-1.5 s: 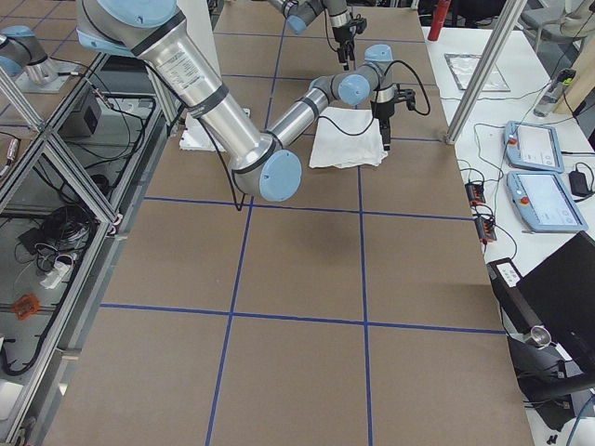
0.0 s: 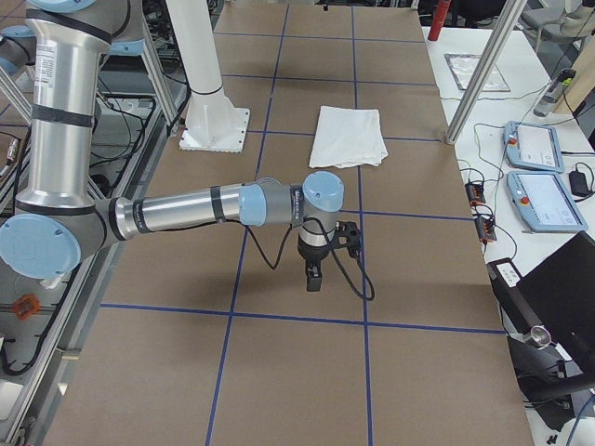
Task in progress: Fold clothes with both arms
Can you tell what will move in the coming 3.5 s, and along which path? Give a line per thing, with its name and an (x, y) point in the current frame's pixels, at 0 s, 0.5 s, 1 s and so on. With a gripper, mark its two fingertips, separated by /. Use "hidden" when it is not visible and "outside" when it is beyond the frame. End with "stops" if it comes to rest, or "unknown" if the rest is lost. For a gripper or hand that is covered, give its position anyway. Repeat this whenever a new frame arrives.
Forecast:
robot's left gripper: (331, 3)/(325, 11) (321, 1)/(315, 7) (316, 1)/(312, 8) outside/(312, 3) stops
robot's right gripper: (307, 260)/(310, 289) (293, 274)/(294, 305) (289, 278)/(288, 310) stops

